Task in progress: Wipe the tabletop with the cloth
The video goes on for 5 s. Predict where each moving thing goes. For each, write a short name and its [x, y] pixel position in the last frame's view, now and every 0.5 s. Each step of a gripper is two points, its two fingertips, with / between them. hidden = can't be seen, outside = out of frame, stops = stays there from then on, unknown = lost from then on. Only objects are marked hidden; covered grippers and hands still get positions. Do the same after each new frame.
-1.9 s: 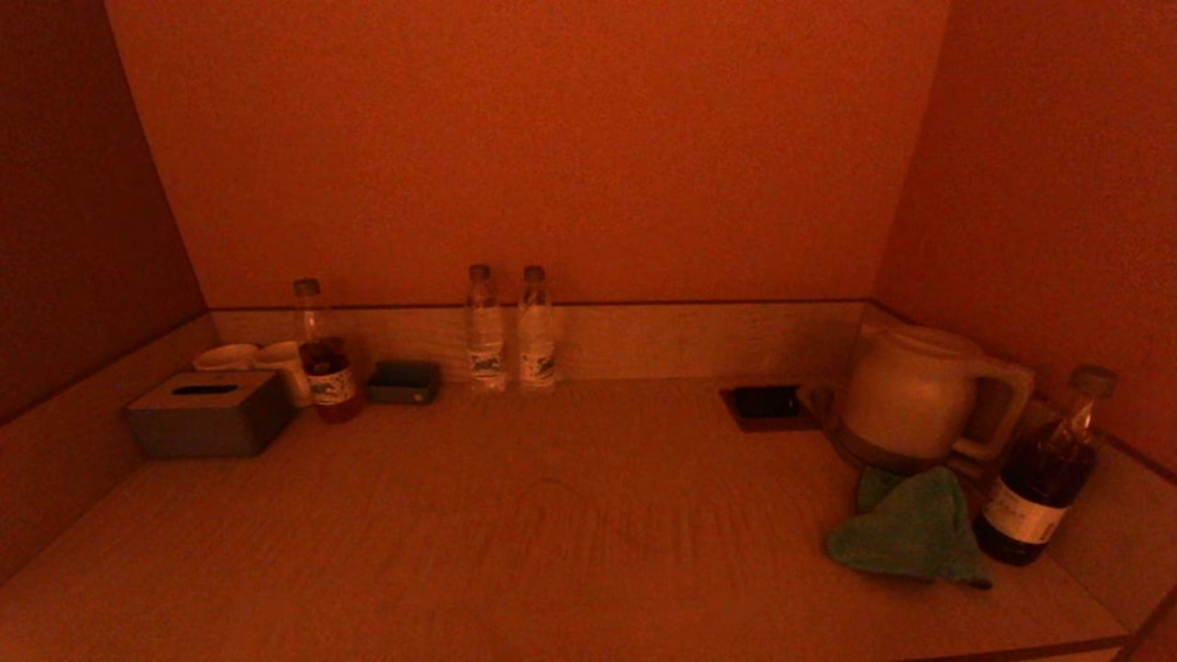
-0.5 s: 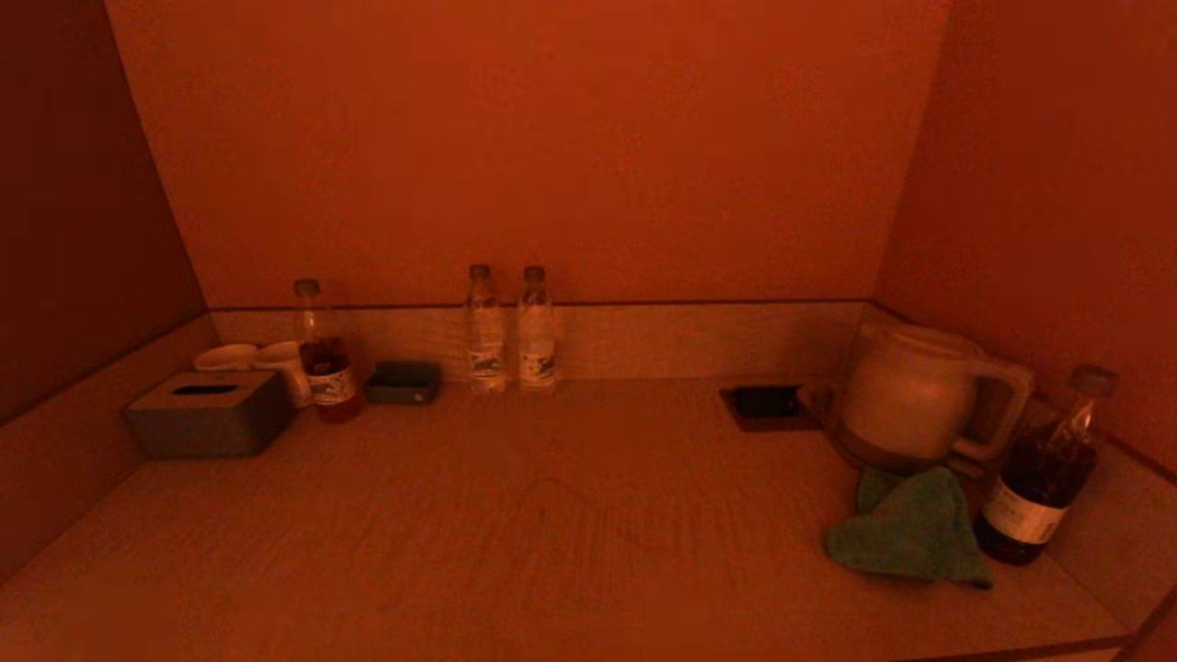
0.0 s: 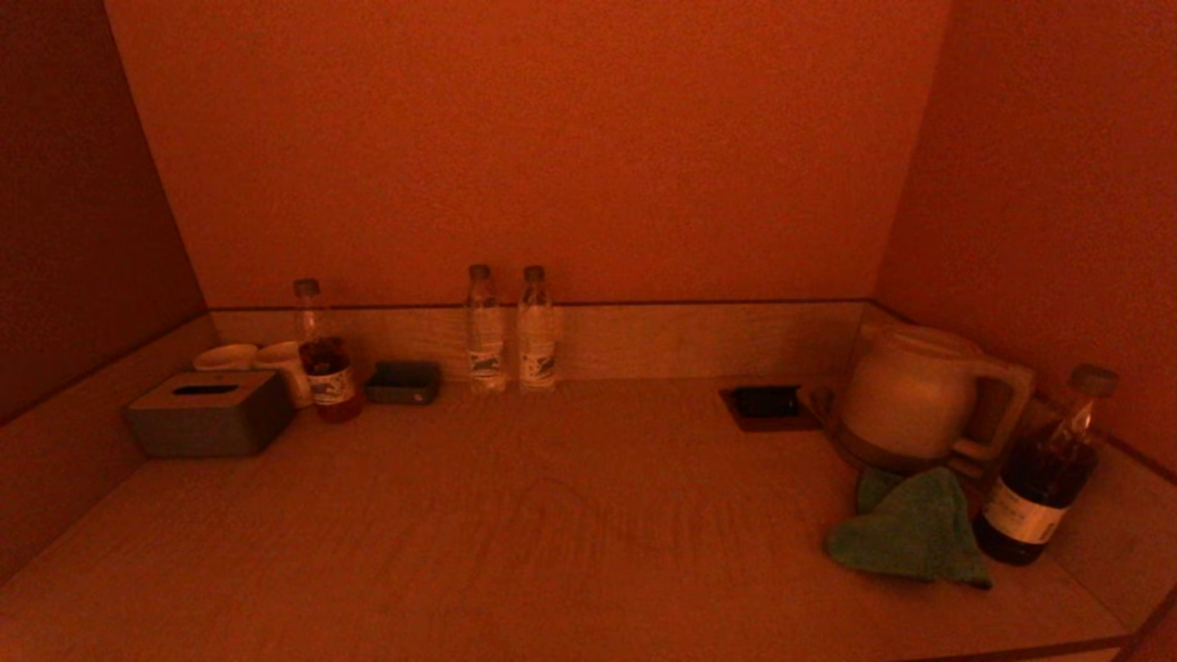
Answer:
robot's right gripper: outside outside outside [1117, 374]/[1118, 374] [955, 410]/[956, 410] [916, 459]/[916, 459] [901, 482]/[913, 480] [875, 487]/[940, 478] [866, 491]/[952, 480] [853, 504]/[944, 496] [860, 510]/[925, 505]

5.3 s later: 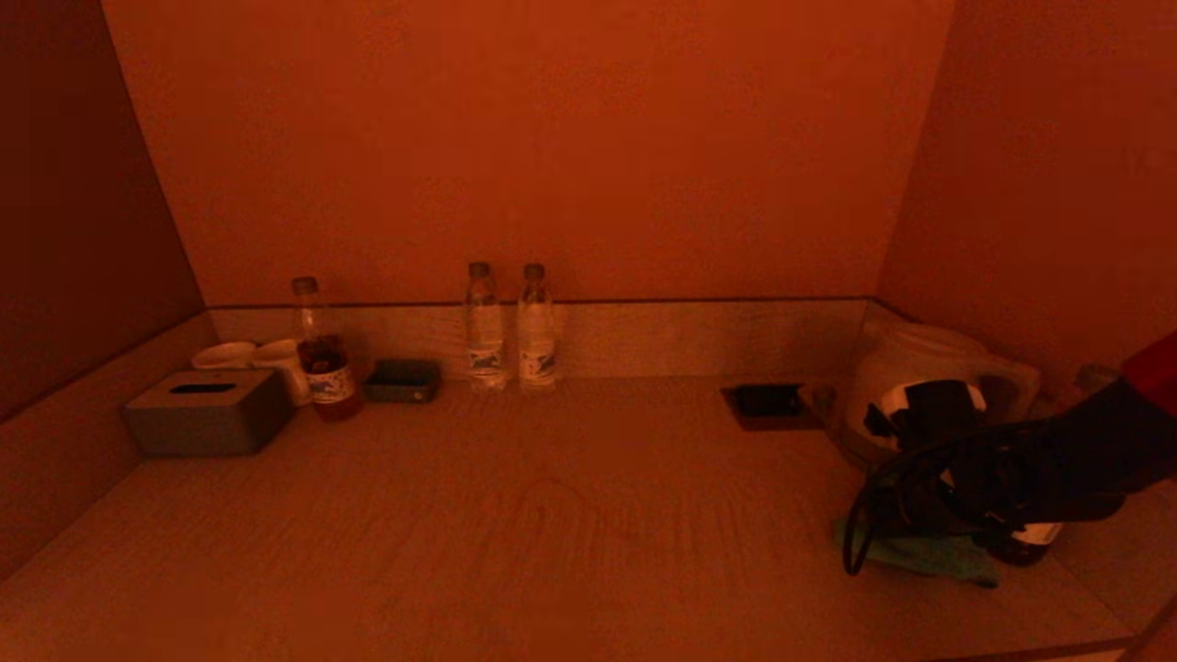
green cloth: [912, 528] [903, 505] [850, 431] [785, 344] [753, 341] [719, 373] [669, 394] [603, 393] [548, 415] [520, 435] [519, 456]
robot's right gripper: [872, 506]/[911, 504] [883, 479]/[891, 478] [824, 400]/[832, 399] [769, 318]/[778, 316] [730, 315]/[738, 313] [705, 359]/[712, 357] [666, 379]/[672, 376] [580, 382]/[586, 378] [542, 403]/[548, 399] [511, 418]/[517, 415] [508, 438]/[513, 435]

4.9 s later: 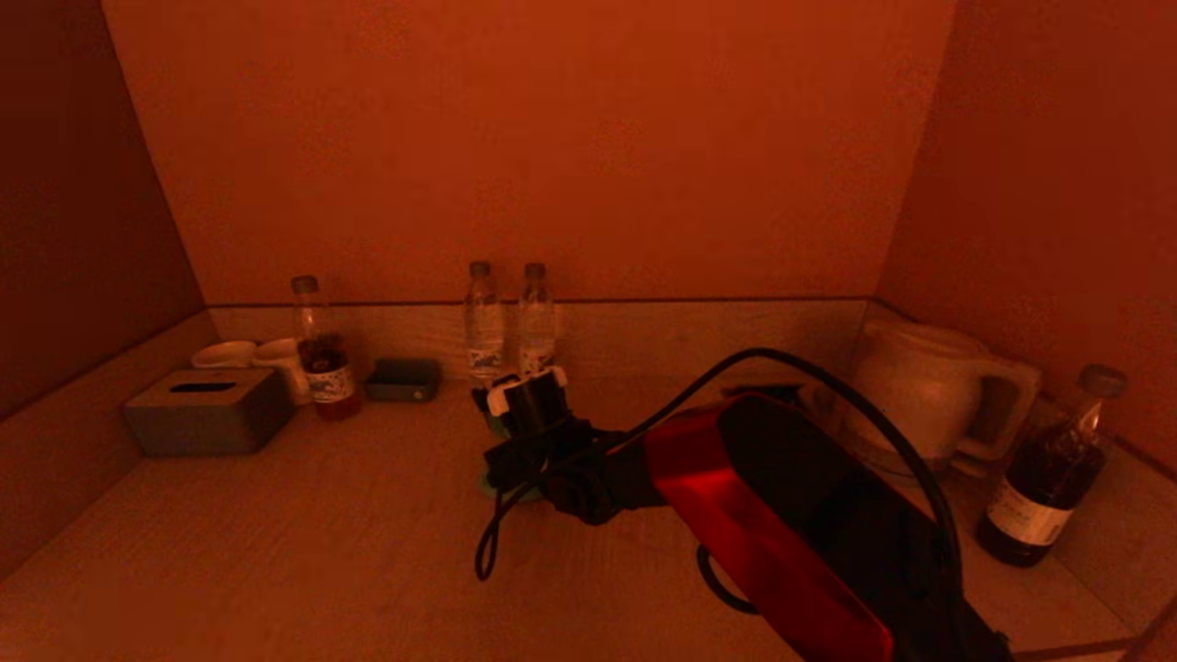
green cloth: [520, 454] [513, 467] [505, 480] [480, 513] [460, 572] [468, 565] [502, 539] [538, 512] [574, 485] [537, 507] [522, 519]
robot's right gripper: [508, 436]/[513, 433] [508, 446]/[513, 443] [498, 463]/[503, 460] [474, 487]/[480, 484] [454, 542]/[461, 537] [461, 533]/[467, 529] [504, 497]/[510, 493] [552, 471]/[558, 468] [569, 460]/[575, 458] [526, 481]/[532, 478] [507, 495]/[513, 492]

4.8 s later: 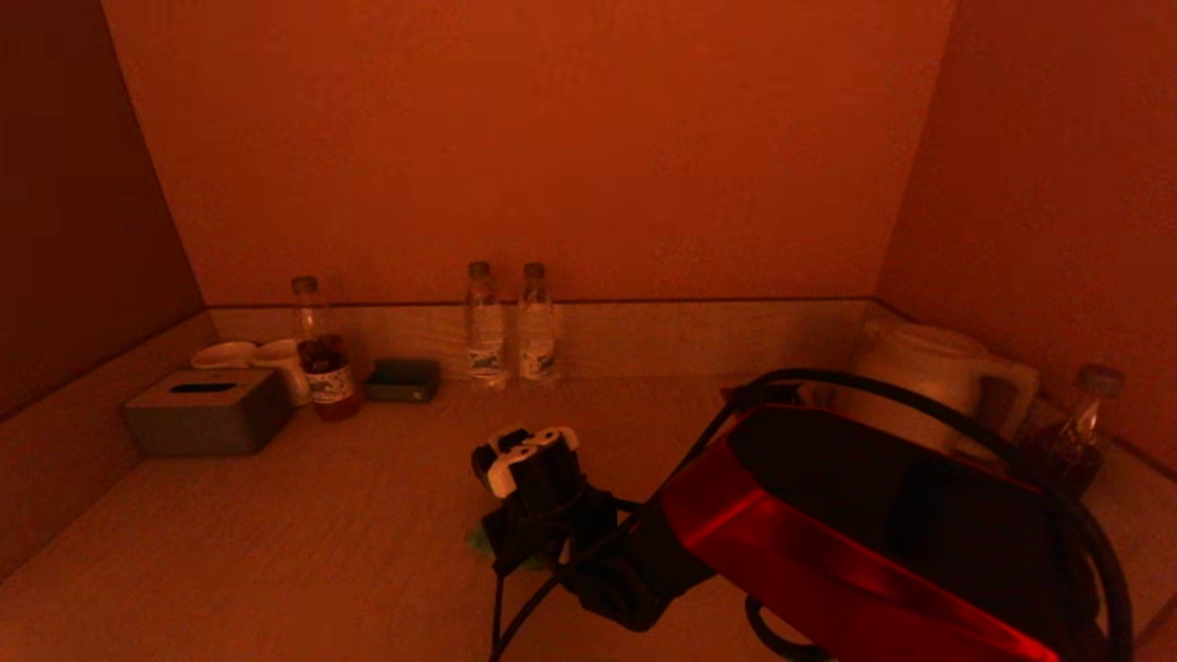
green cloth: [519, 520] [527, 517] [544, 506] [560, 495] [534, 519] [522, 534] [582, 493] [633, 467] [608, 480] [547, 519] [482, 554]
robot's right gripper: [508, 494]/[514, 491] [522, 486]/[528, 483] [575, 456]/[581, 454] [581, 453]/[586, 451] [512, 503]/[518, 499] [514, 508]/[520, 505] [569, 469]/[575, 467] [619, 448]/[625, 446] [595, 464]/[601, 462] [539, 499]/[545, 496] [462, 522]/[469, 518]

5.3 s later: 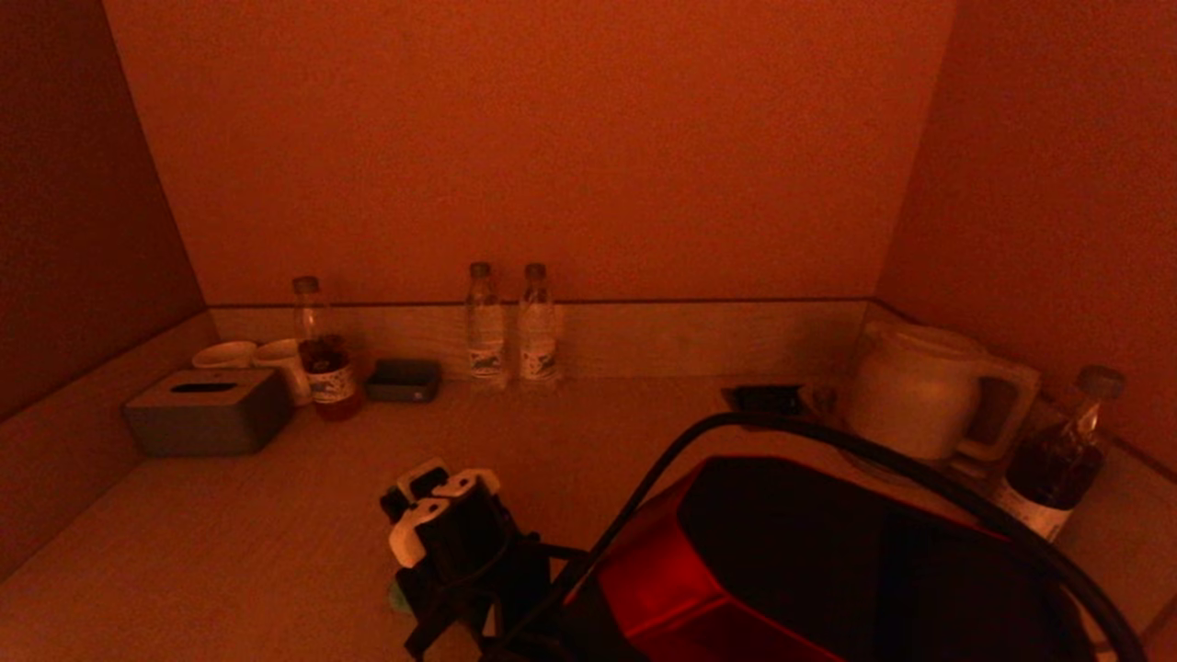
green cloth: [447, 572] [412, 594] [475, 535] [533, 482] [550, 464] [522, 472] [477, 496] [429, 534] [419, 563] [514, 559] [560, 545]
robot's right gripper: [435, 531]/[442, 527] [407, 542]/[414, 537] [467, 505]/[473, 502] [536, 466]/[542, 464] [552, 443]/[558, 441] [524, 448]/[530, 446] [474, 481]/[480, 478] [370, 525]/[377, 520] [401, 570]/[407, 565] [518, 563]/[524, 559] [584, 502]/[590, 500]

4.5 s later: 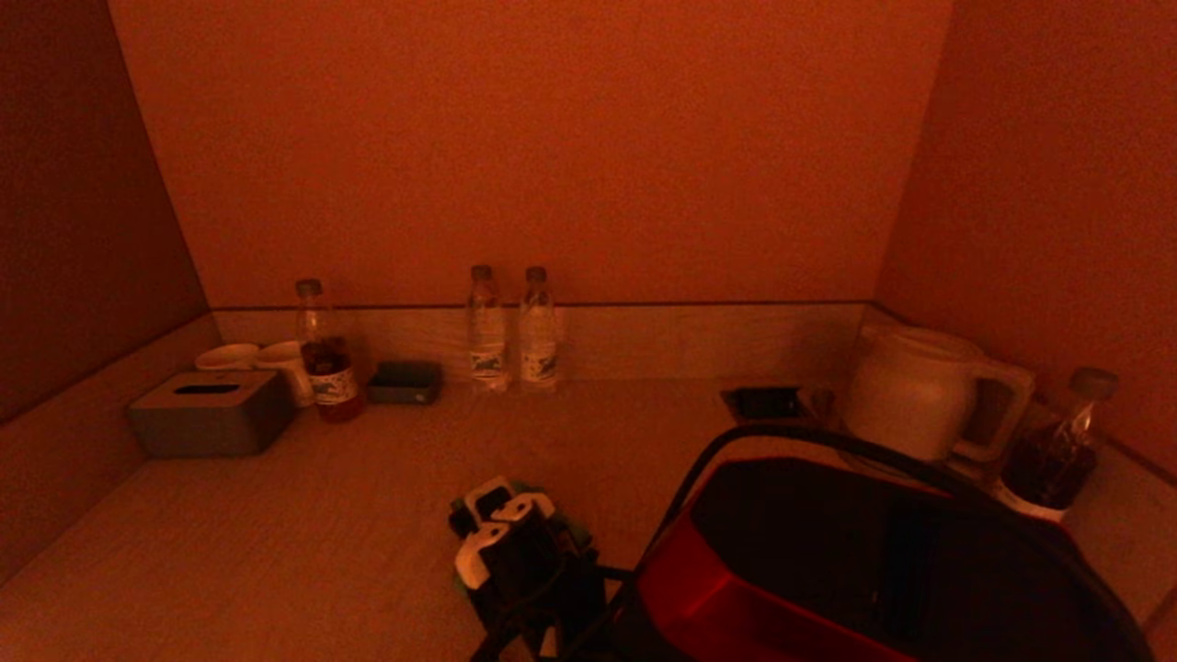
green cloth: [520, 559] [563, 544] [606, 529] [652, 509] [752, 447] [813, 435] [830, 452] [837, 474] [855, 490] [914, 518] [918, 530]
robot's right gripper: [523, 557]/[529, 554] [586, 500]/[592, 498] [630, 507]/[636, 504] [639, 493]/[645, 491] [739, 421]/[746, 420] [819, 415]/[826, 414] [820, 428]/[828, 428] [821, 449]/[828, 449] [843, 462]/[851, 462] [916, 485]/[924, 486] [923, 491]/[931, 492]

